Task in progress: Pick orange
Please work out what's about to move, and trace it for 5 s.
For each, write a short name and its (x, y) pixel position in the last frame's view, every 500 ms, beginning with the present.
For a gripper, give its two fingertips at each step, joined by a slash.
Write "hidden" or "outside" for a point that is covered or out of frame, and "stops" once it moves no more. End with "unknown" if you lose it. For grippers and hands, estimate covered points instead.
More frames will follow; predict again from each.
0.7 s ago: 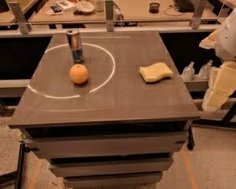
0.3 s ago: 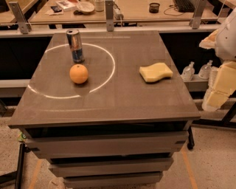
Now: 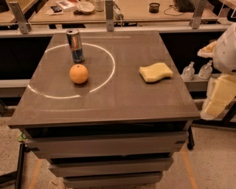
robot gripper: (205, 117)/(198, 54) (187, 123)/(183, 65) (177, 121)/(174, 65) (171, 116)/(169, 61) (164, 111)/(164, 56) (140, 102)/(140, 47) (117, 97)/(121, 45) (101, 93)/(109, 45) (95, 90)/(105, 45) (89, 88)/(102, 45) (84, 86)/(98, 47)

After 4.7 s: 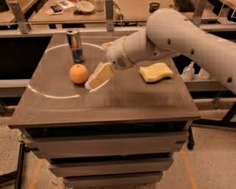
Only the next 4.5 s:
orange: (79, 74) (79, 74) (79, 74) (79, 74) (79, 74) (79, 74) (79, 73) (79, 72) (78, 68) (74, 53)
robot gripper: (87, 87)/(102, 46) (83, 86)/(96, 48) (78, 85)/(90, 49) (75, 85)/(86, 51) (74, 86)/(85, 53) (74, 86)/(83, 56) (73, 84)/(79, 62) (73, 81)/(77, 65) (72, 77)/(75, 62) (68, 62)/(72, 46)

